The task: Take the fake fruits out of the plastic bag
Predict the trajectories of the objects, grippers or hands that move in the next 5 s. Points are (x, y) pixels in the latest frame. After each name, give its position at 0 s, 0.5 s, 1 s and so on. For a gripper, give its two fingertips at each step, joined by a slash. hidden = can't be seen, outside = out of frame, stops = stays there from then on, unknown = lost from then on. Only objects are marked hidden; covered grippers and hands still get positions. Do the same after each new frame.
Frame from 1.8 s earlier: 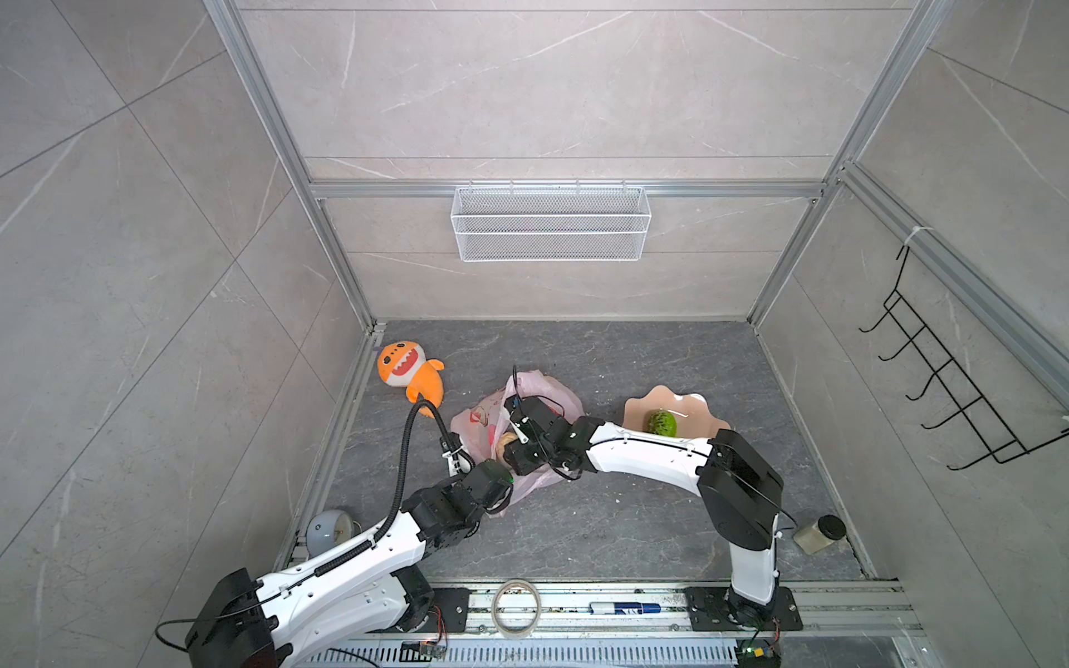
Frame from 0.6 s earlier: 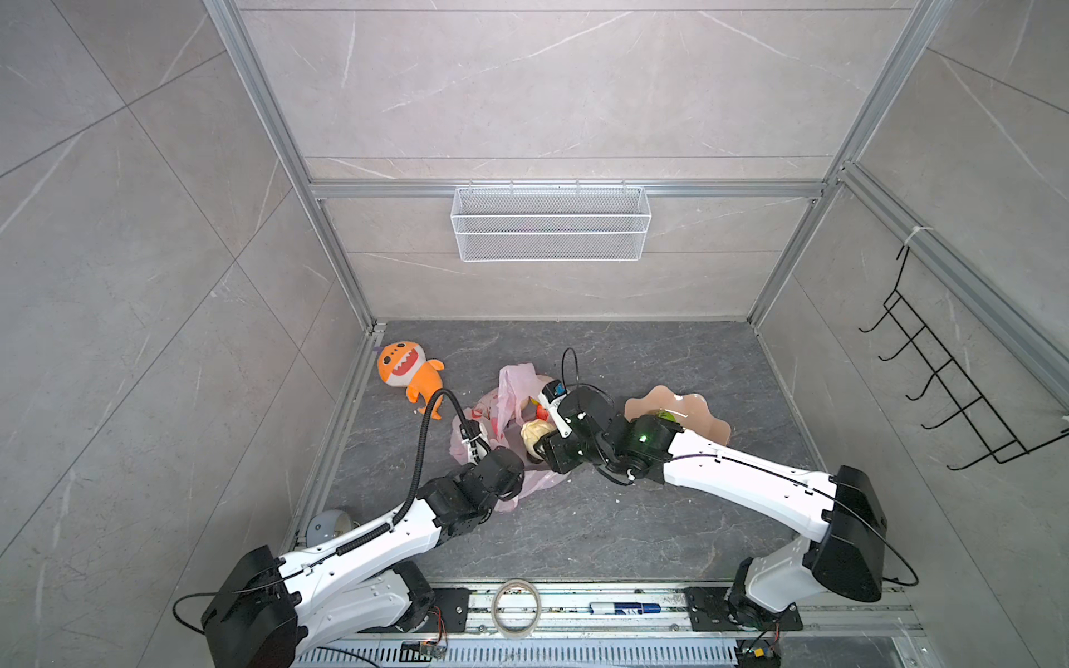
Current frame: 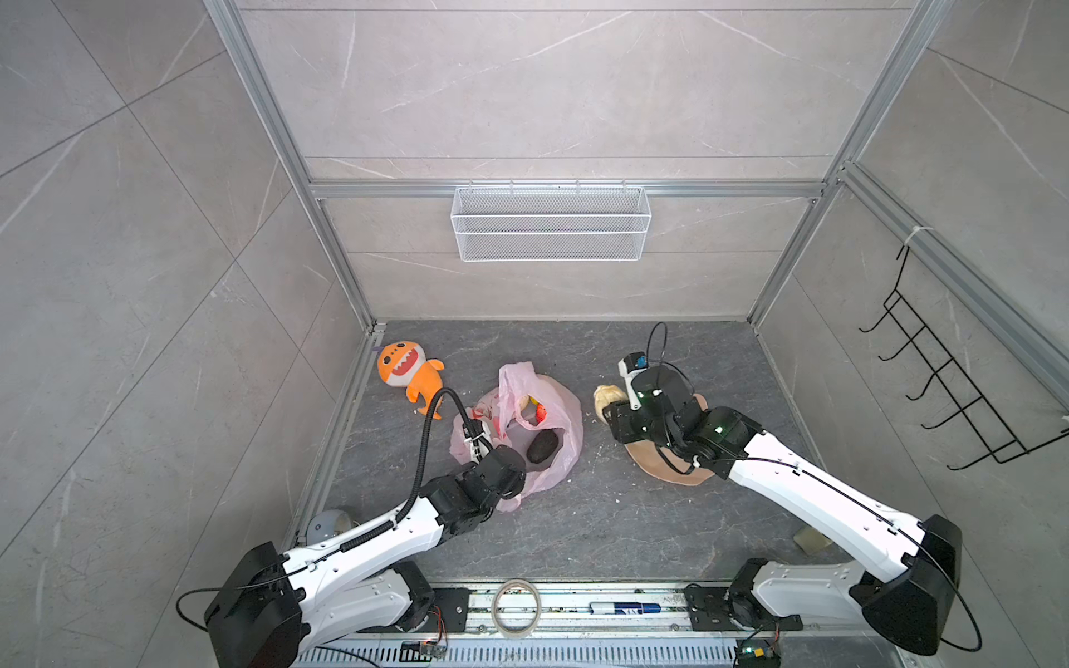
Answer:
beige fake fruit: (610, 401) (673, 410) (700, 418) (698, 425) (694, 429) (690, 430) (688, 434) (688, 438) (688, 438) hidden (690, 434)
robot's right gripper: (605, 412)/(627, 408) (660, 411)/(682, 413) (685, 417)/(706, 423) (687, 424)/(707, 430) (684, 430)/(704, 436) (679, 430)/(701, 436) (677, 429)/(703, 437) (681, 427)/(708, 435) (611, 408)/(636, 405) (517, 434)/(530, 428) (510, 436)/(529, 429)

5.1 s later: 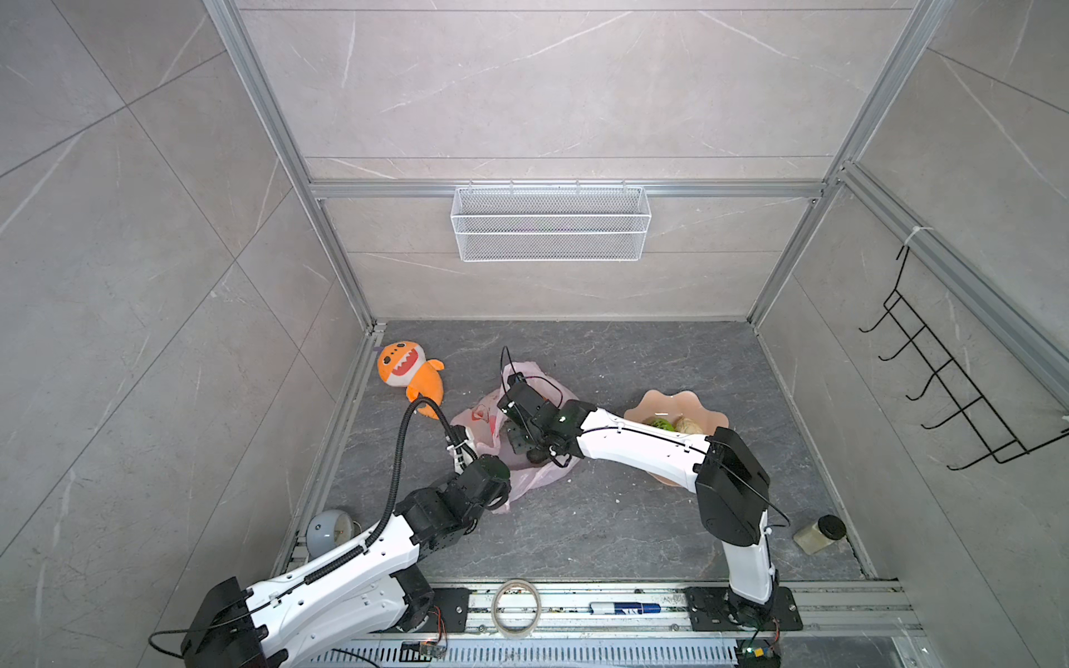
robot's right gripper: (511, 431)/(532, 423) (505, 415)/(526, 409) (519, 416)/(520, 416) (541, 387)/(542, 387) (565, 376)/(567, 377) (572, 374)/(579, 375) (585, 398)/(596, 394) (529, 446)/(535, 442) (532, 426)/(540, 423) (544, 419)/(563, 413) (536, 416)/(563, 409)

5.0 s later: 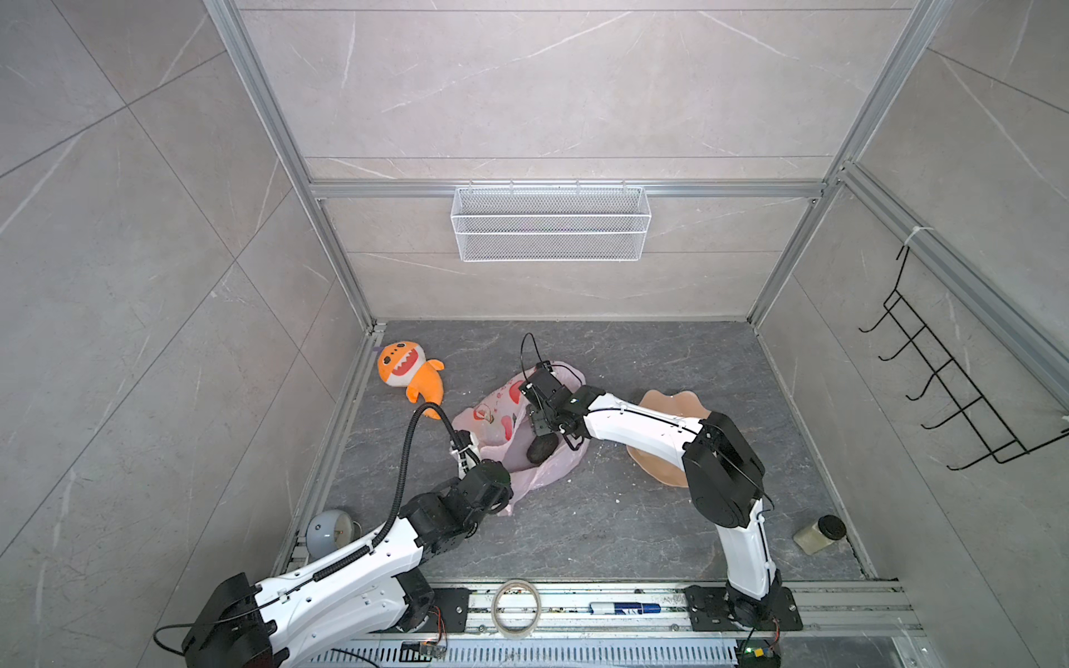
robot's right gripper: (536, 416)/(563, 409) (537, 418)/(566, 410) (533, 419)/(562, 412) (529, 420)/(557, 413) (524, 419)/(552, 412) (527, 418)/(550, 412) (523, 417)/(546, 410) (522, 421)/(545, 414) (537, 425)/(560, 417) (588, 417)/(612, 413) (634, 402)/(659, 403)

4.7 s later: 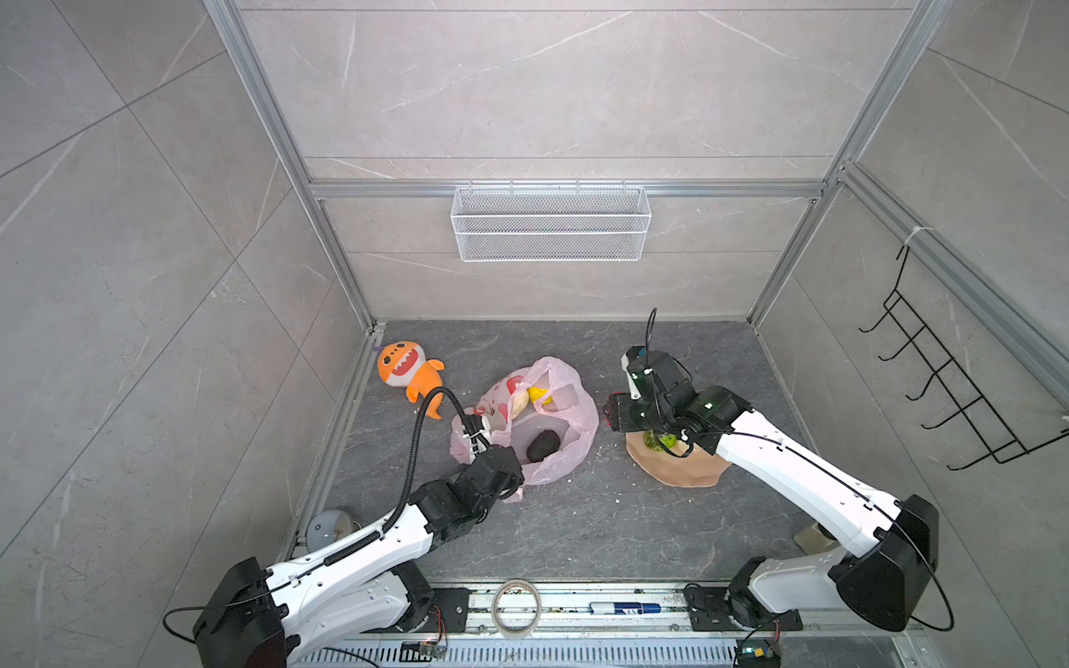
red fake apple: (615, 411) (638, 410) (662, 408) (676, 410) stops
robot's left gripper: (508, 453)/(509, 453) (507, 454)/(508, 454) (507, 454)/(508, 454) (506, 455)/(507, 455) (506, 455)/(507, 455) (506, 454)/(506, 454) (506, 454)/(506, 454) (506, 454)/(506, 454) (506, 454)/(506, 454) (498, 458)/(499, 458) (481, 474)/(482, 474)
robot's right gripper: (607, 410)/(631, 408) (645, 400)/(670, 402) (661, 400)/(685, 403) (668, 402)/(691, 407) (665, 405)/(689, 410) (665, 407)/(688, 412) (663, 406)/(690, 411) (663, 404)/(691, 410) (667, 399)/(696, 405) (618, 396)/(645, 393) (529, 433)/(552, 424)

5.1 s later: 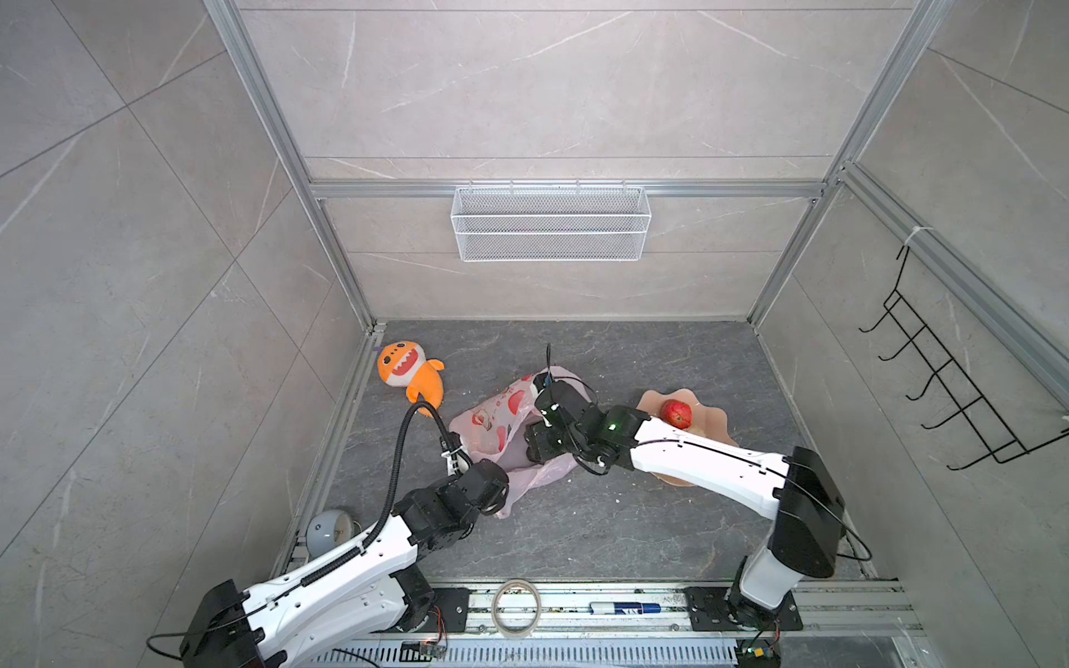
robot's left gripper: (481, 476)/(482, 476) (486, 463)/(487, 462) (489, 463)/(490, 463) (499, 468)/(500, 467) (501, 471)/(501, 471) (508, 470)/(509, 470) (509, 471)/(510, 470) (509, 470)/(510, 470) (507, 470)/(508, 469) (510, 447)/(511, 447) (512, 447)/(513, 447)
robot's right gripper: (525, 438)/(548, 429) (513, 449)/(533, 441) (516, 451)/(536, 445) (530, 452)/(555, 451) (530, 451)/(556, 454) (526, 446)/(553, 450) (532, 447)/(556, 450) (534, 446)/(553, 448) (526, 434)/(545, 434) (532, 440)/(552, 438) (540, 440)/(560, 437)

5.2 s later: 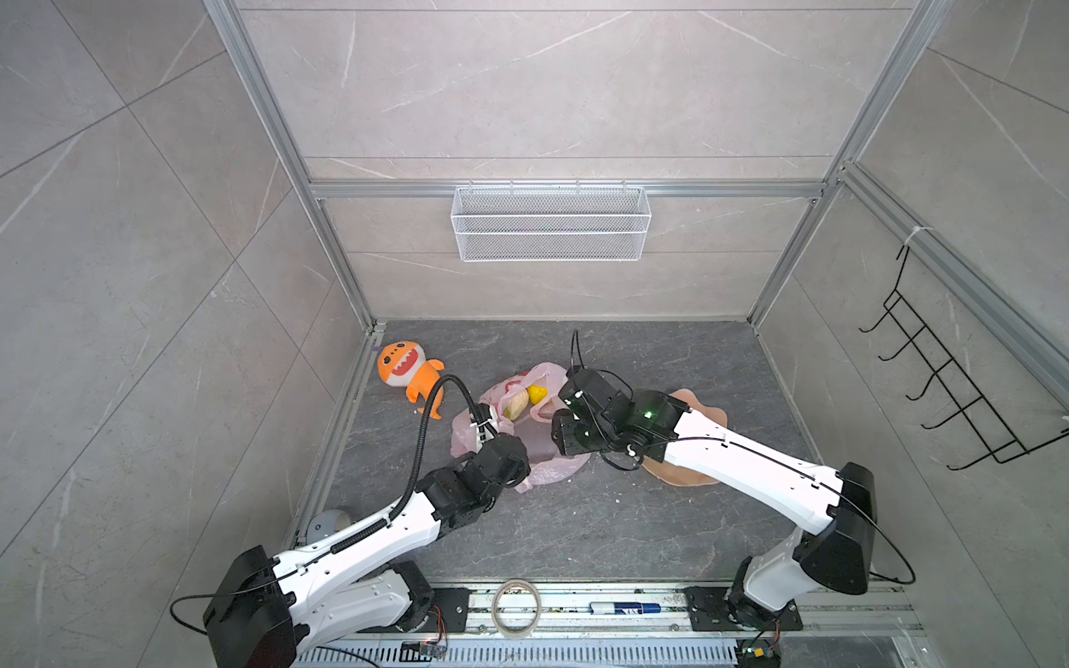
dark fake avocado: (565, 436) (630, 417) (688, 426) (702, 437) (708, 444) (712, 450) (713, 453) (713, 454) (713, 454) hidden hidden
robot's left gripper: (513, 444)/(514, 444) (514, 444)/(515, 443) (514, 444)/(515, 444) (514, 445)/(515, 445) (509, 448)/(510, 448) (509, 449)/(509, 448) (508, 448)/(508, 448) (507, 448)/(508, 447) (506, 447)/(506, 446) (495, 454)/(496, 454) (482, 462)/(483, 461)
robot's right gripper: (556, 436)/(576, 432) (618, 416)/(641, 415) (676, 421)/(700, 422) (697, 436)/(720, 439) (706, 445)/(728, 449) (706, 450)/(727, 454) (705, 452)/(727, 457) (703, 453)/(729, 458) (704, 446)/(733, 452) (631, 419)/(656, 415) (514, 433)/(534, 424)

